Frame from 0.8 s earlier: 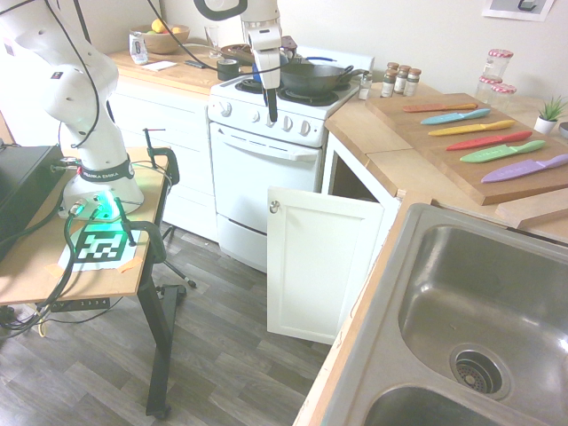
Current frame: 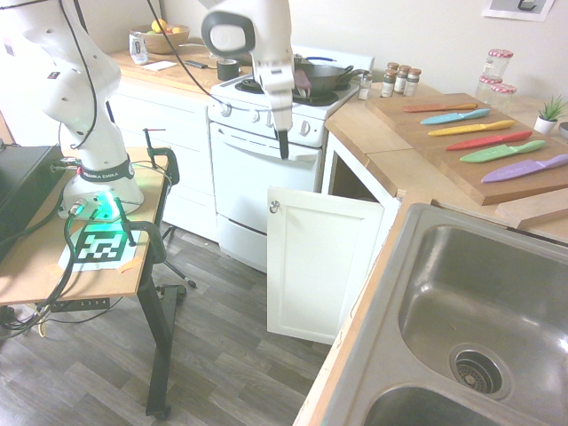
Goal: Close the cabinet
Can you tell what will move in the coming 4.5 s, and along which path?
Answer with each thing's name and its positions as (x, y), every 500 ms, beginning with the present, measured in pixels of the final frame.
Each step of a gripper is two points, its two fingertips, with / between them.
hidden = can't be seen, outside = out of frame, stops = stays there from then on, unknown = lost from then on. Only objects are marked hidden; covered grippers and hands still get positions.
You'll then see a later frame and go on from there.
white cabinet door: (317, 266) (317, 266) (317, 266) (317, 266) (317, 266) (317, 266) (317, 266) (317, 265) (320, 260) (331, 252)
gripper: (285, 156)/(281, 141) (309, 202)/(305, 182) (312, 223)/(308, 203) (312, 233)/(308, 212) (313, 232)/(309, 213) (313, 227)/(310, 216) (312, 222)/(312, 220) (307, 207)/(307, 207) (296, 191)/(296, 191) (316, 174)/(316, 174)

